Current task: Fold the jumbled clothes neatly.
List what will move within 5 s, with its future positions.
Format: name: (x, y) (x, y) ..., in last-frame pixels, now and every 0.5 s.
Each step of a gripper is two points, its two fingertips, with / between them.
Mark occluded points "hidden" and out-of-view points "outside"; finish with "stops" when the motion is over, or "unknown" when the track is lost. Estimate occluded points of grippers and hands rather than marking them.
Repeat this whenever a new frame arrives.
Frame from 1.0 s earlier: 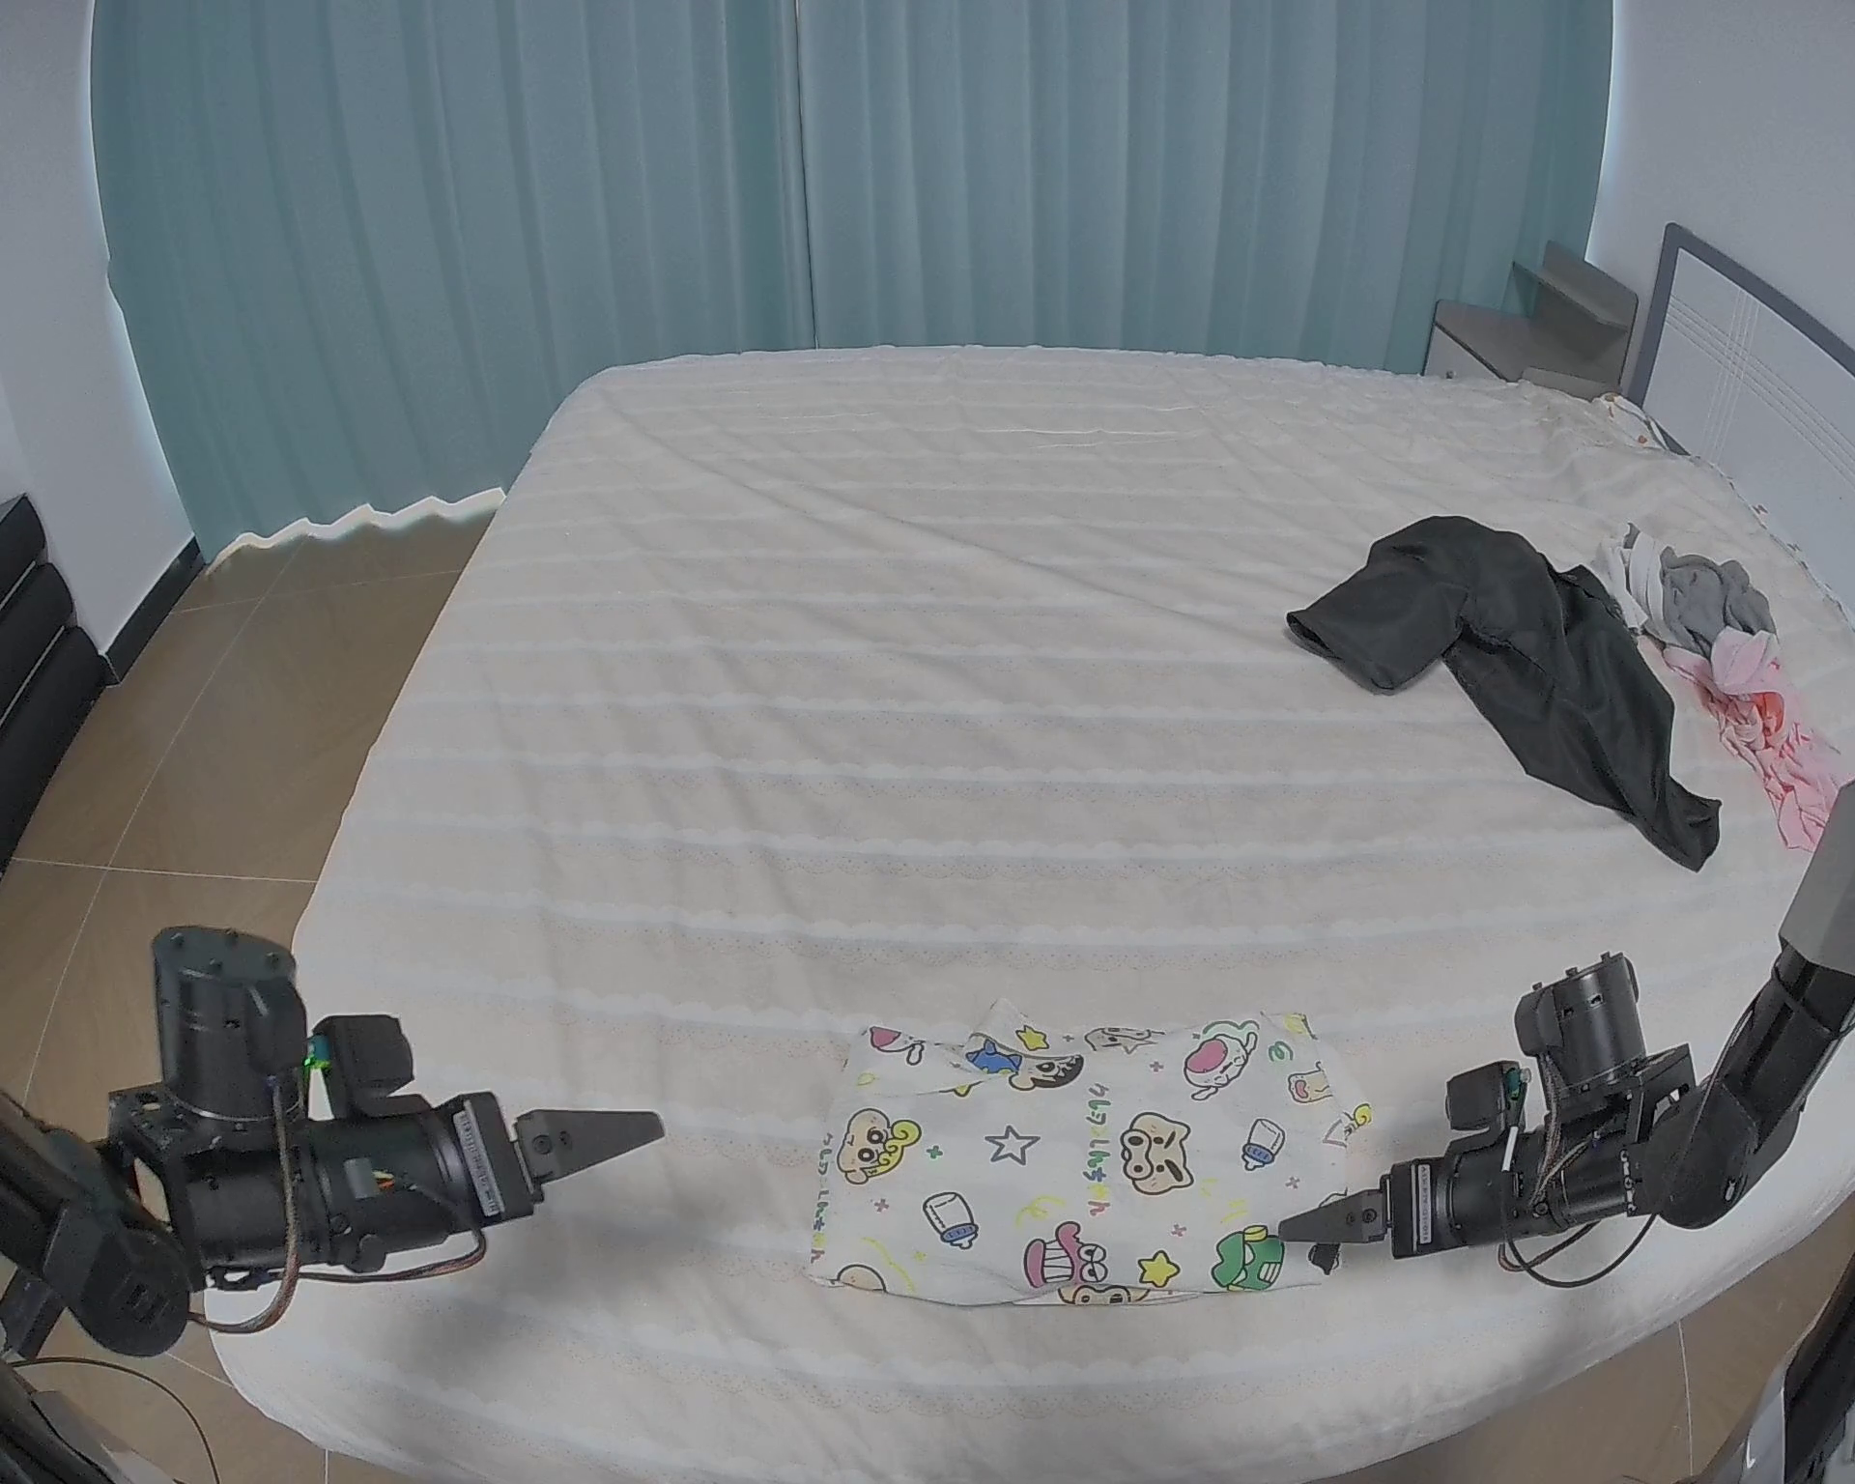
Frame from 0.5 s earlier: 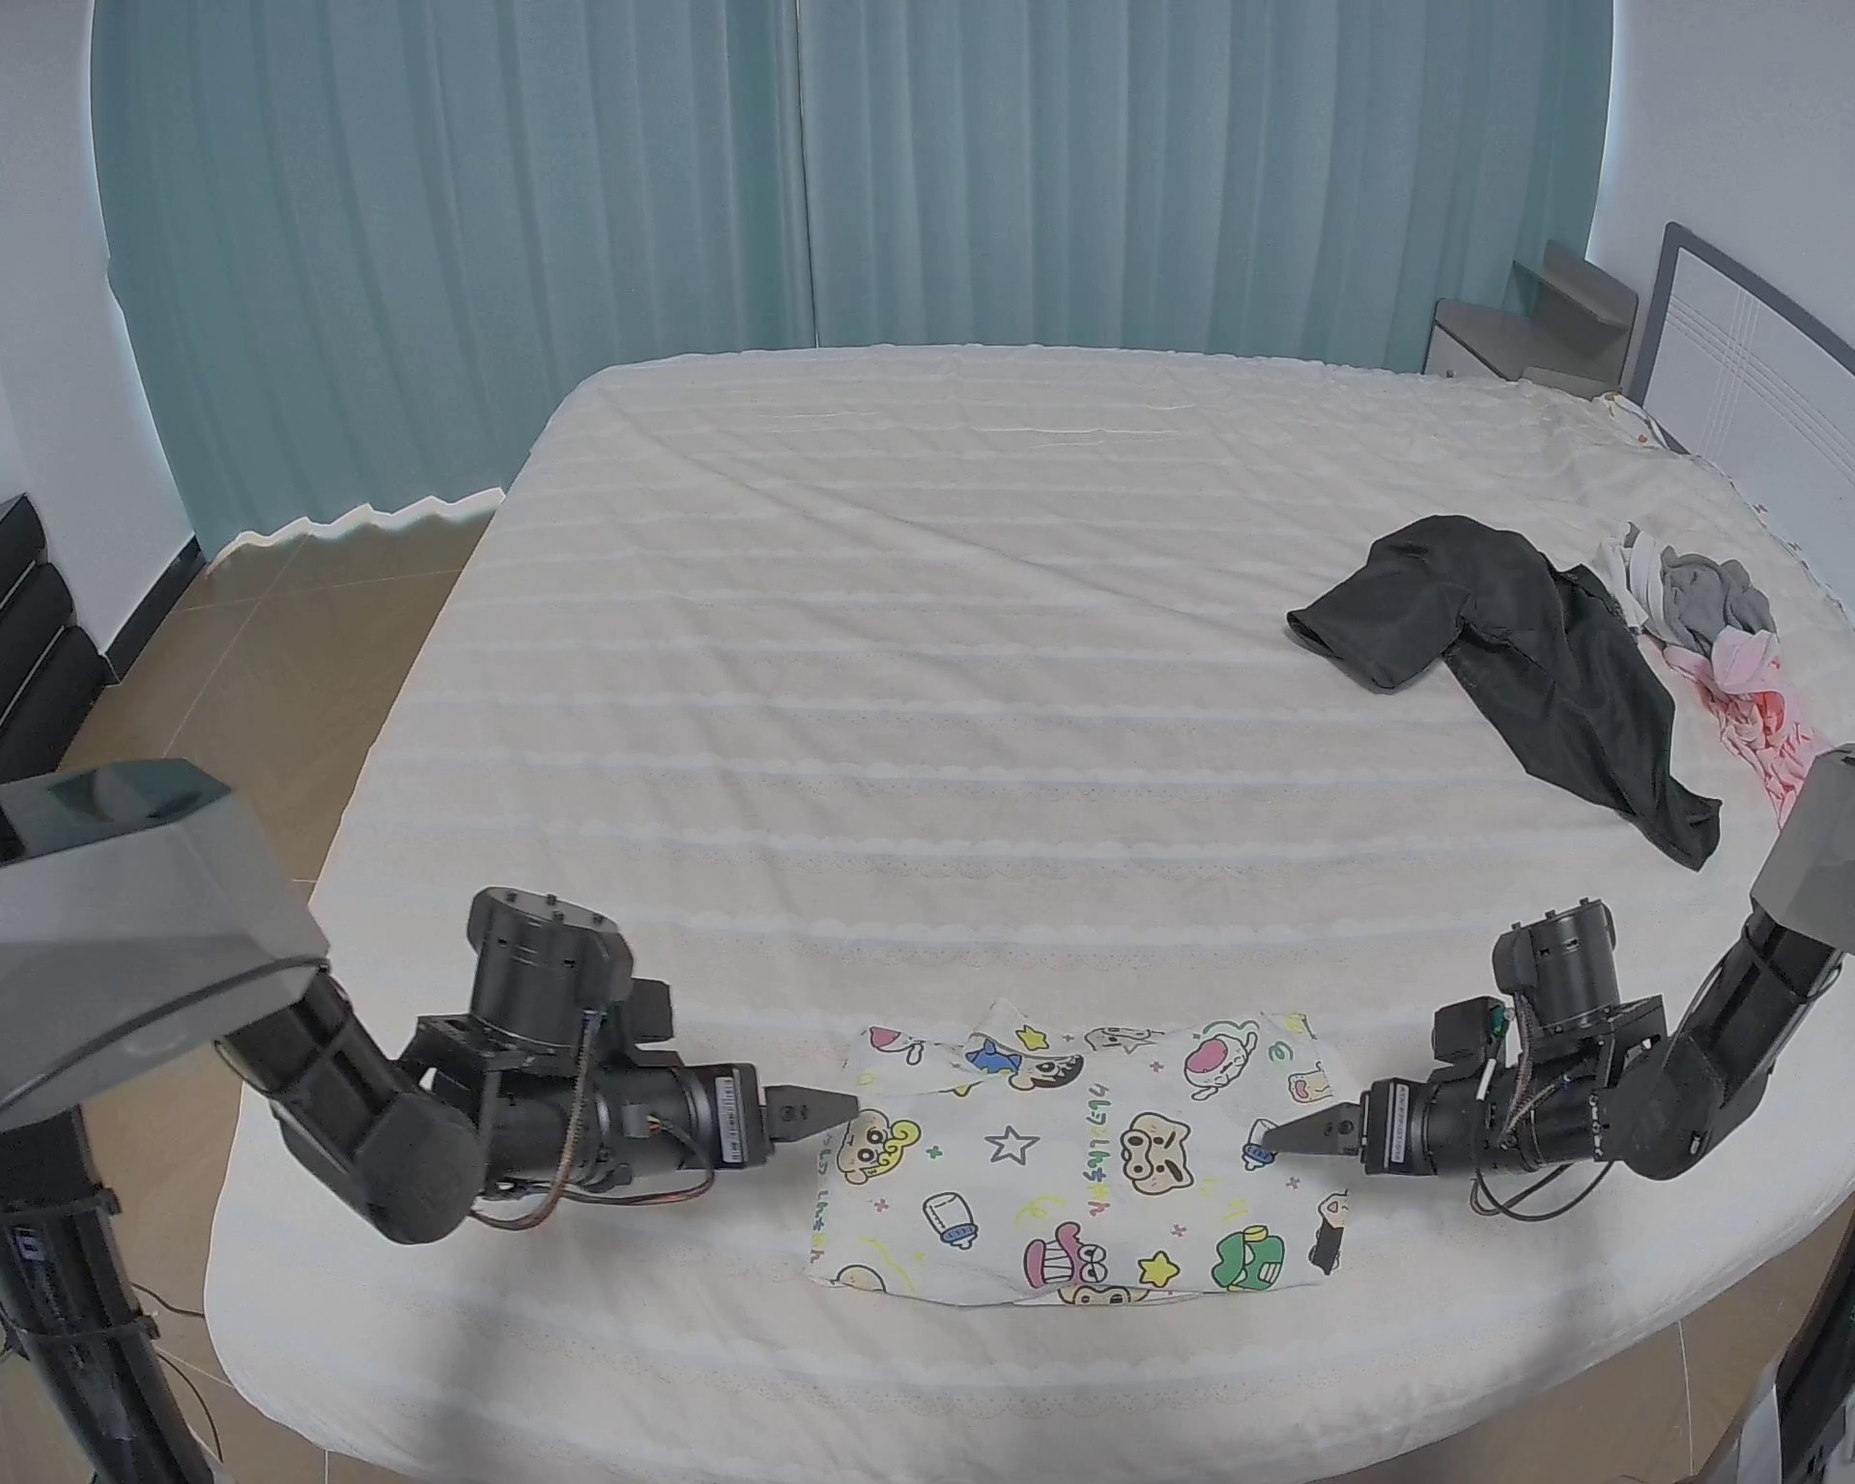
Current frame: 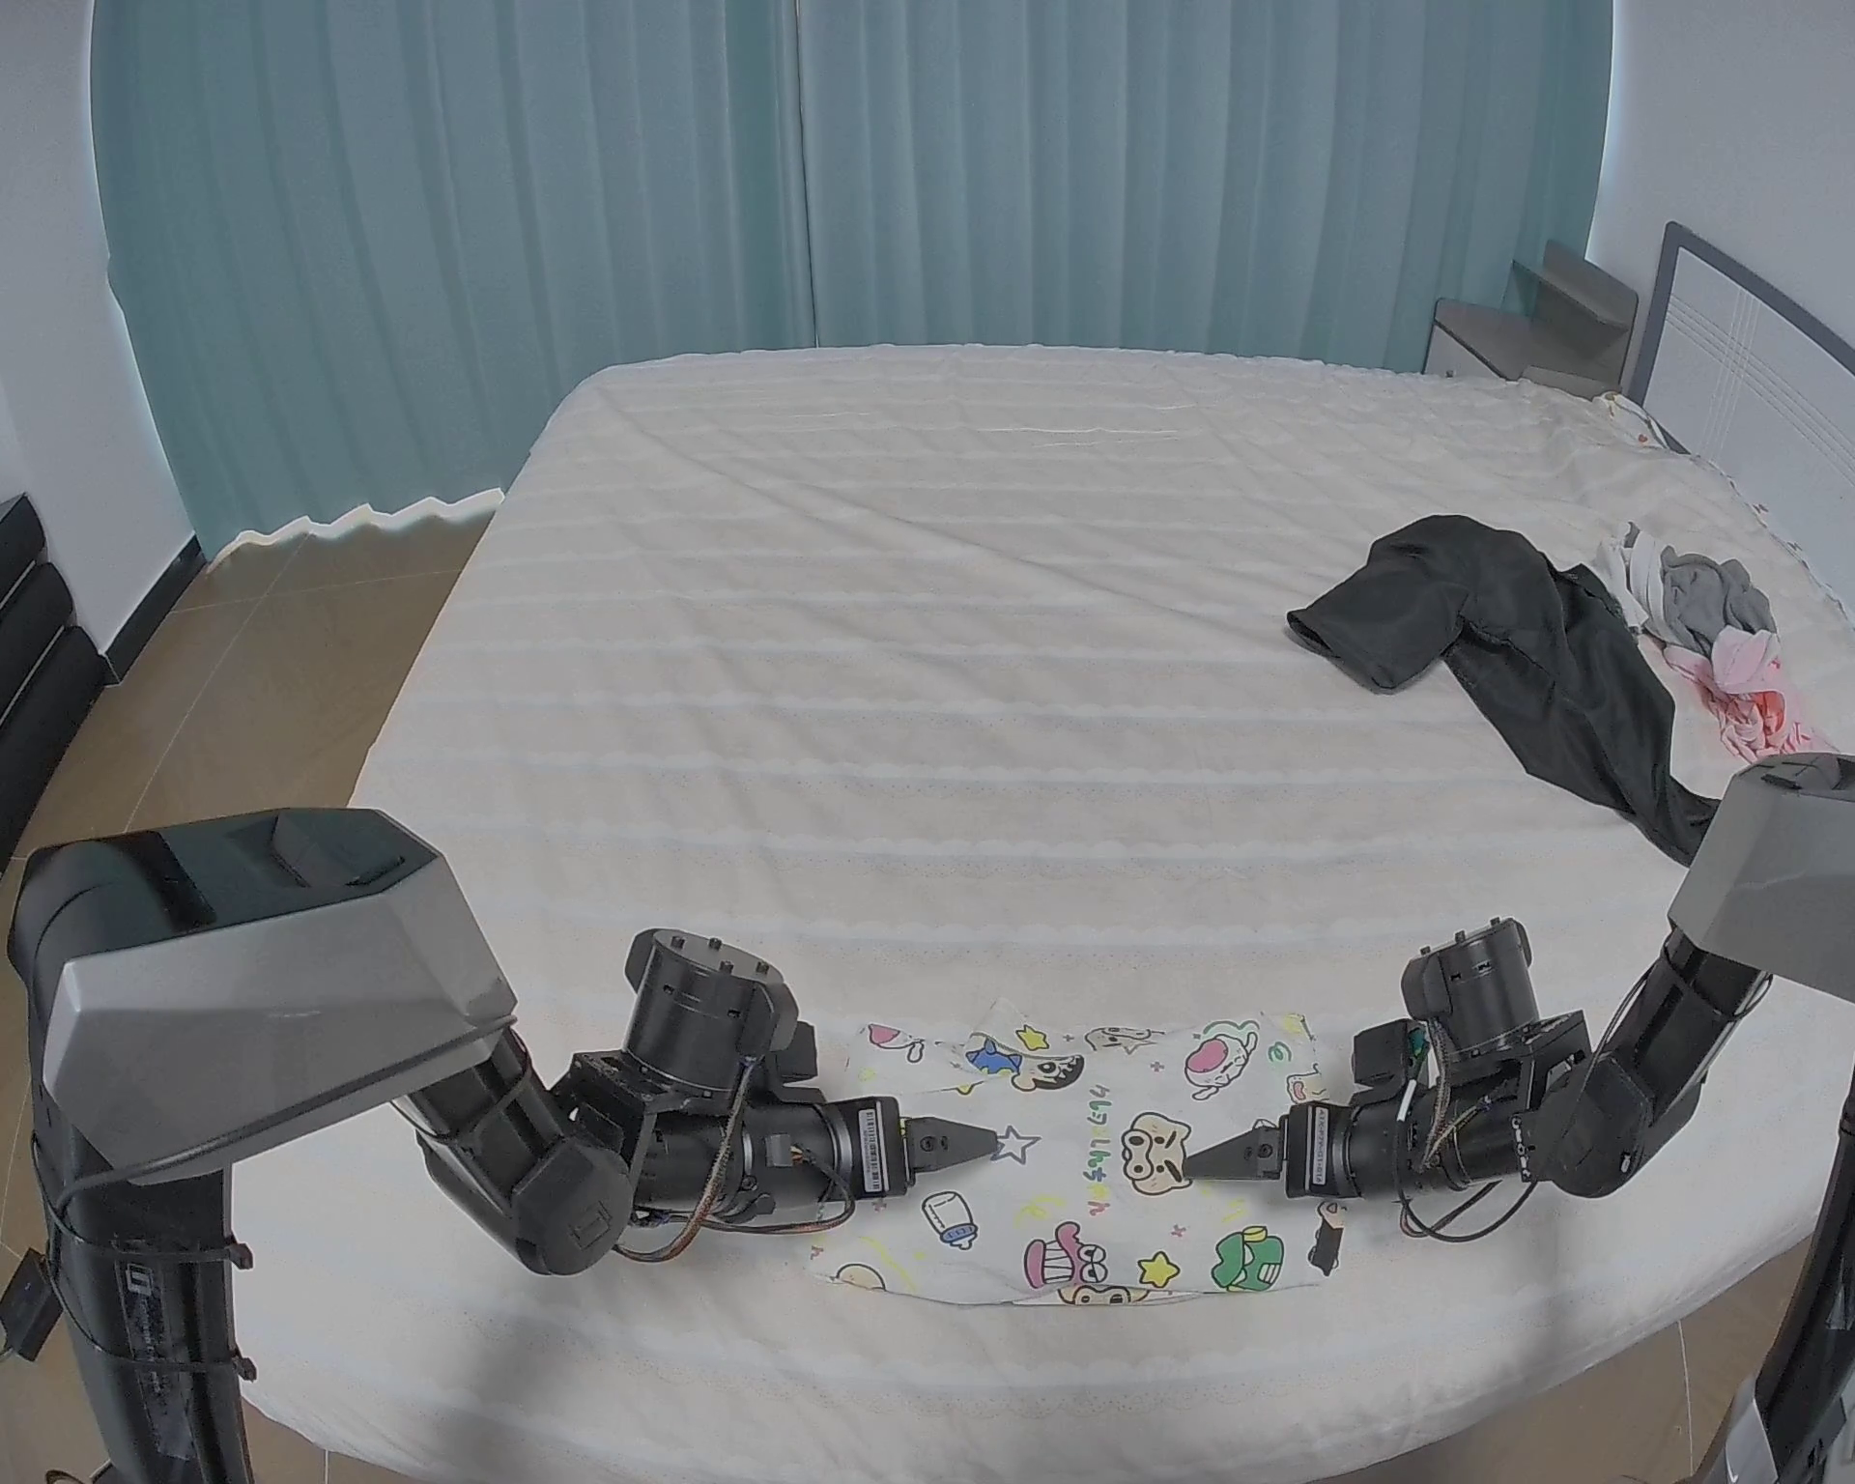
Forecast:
white cartoon-print garment: (1084, 1162) (1082, 1162) (1081, 1159) (1079, 1155) (1076, 1154) (1045, 1130) (1154, 1025) (1175, 1027) (1009, 1133) (939, 1196) (906, 1211)
robot's left gripper: (862, 1145)/(984, 1129) (959, 1142)/(984, 1136) (960, 1129)/(969, 1125) (971, 1122)/(981, 1119) (979, 1120)/(989, 1116) (991, 1087)/(1002, 1083) (1194, 942)/(1209, 935) (1175, 925)/(1189, 916) (858, 1066)/(867, 1060) (732, 1165)/(742, 1160) (708, 1188)/(717, 1183)
robot's right gripper: (1185, 1154)/(1287, 1166) (1190, 1167)/(1201, 1170) (1192, 1156)/(1198, 1158) (1193, 1156)/(1199, 1158) (1193, 1158)/(1200, 1160) (1188, 1121)/(1193, 1123) (1228, 1061)/(1233, 1064) (1273, 1035)/(1277, 1038) (1232, 1075)/(1236, 1077) (1145, 1180)/(1149, 1181) (1087, 1188)/(1168, 1208)

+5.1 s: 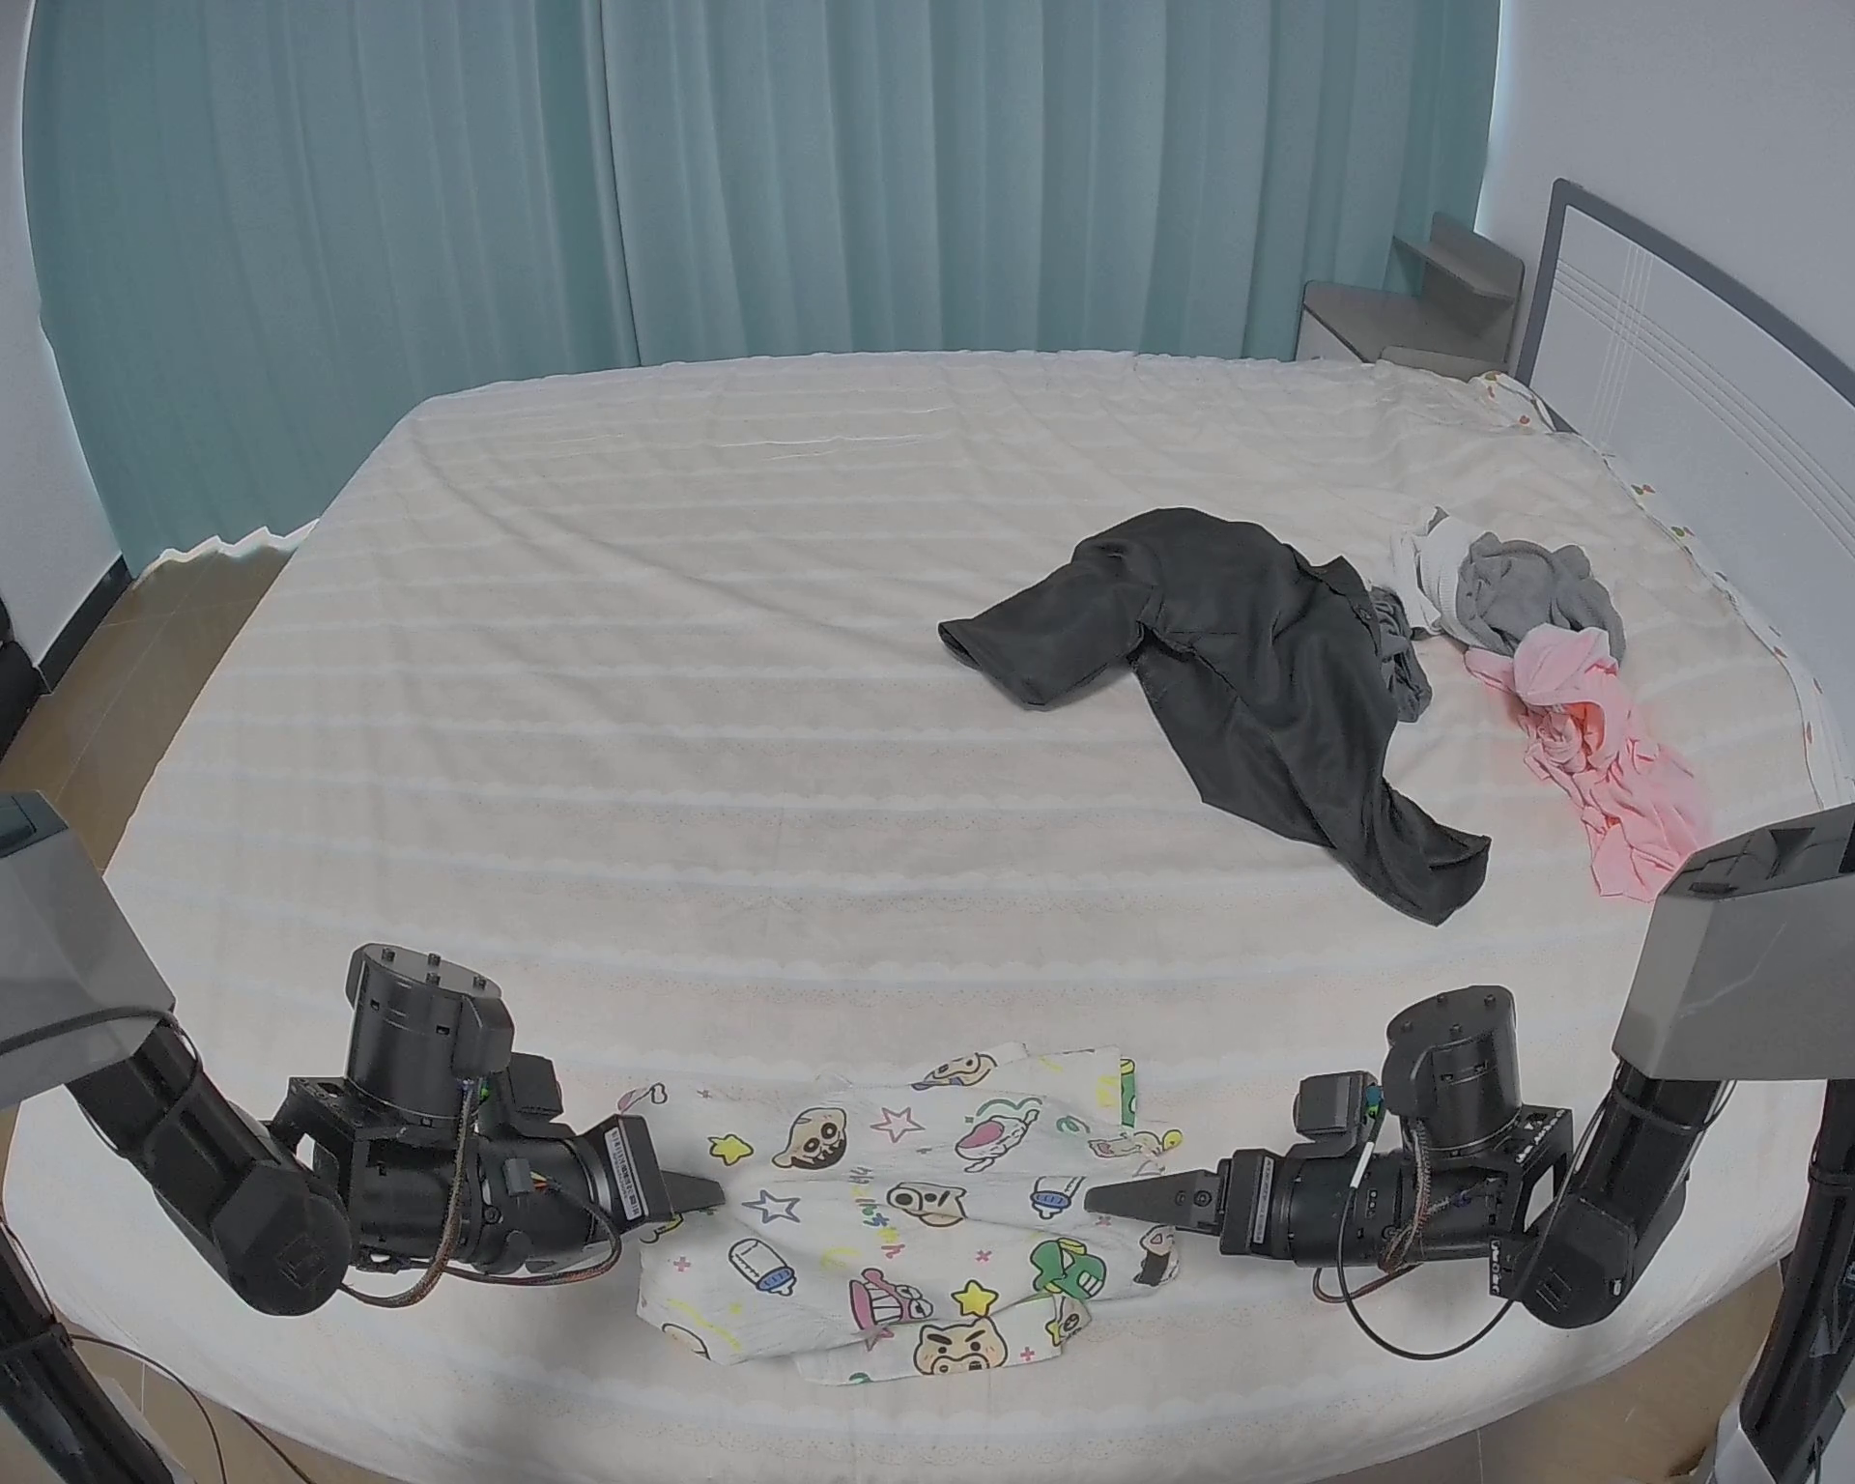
robot's left gripper: (706, 1192)/(715, 1188) (632, 1200)/(748, 1167) (563, 1190)/(683, 1181) (591, 1169)/(698, 1139) (664, 1218)/(791, 1204) (688, 1282)/(823, 1281) (691, 1286)/(825, 1283) (600, 1178)/(736, 1161) (332, 1125)/(457, 1094) (29, 1159)/(108, 1125) (84, 1245)/(198, 1298)
robot's right gripper: (1088, 1185)/(1175, 1206) (1115, 1171)/(1200, 1195) (1125, 1072)/(1210, 1099) (1039, 1052)/(1139, 1088) (1056, 1090)/(1067, 1094) (1067, 1014)/(1071, 1015) (1049, 997)/(1118, 1016) (1170, 934)/(1276, 972) (1510, 939)/(1605, 980) (1787, 1051)/outside (1738, 1246)/(1840, 1169)

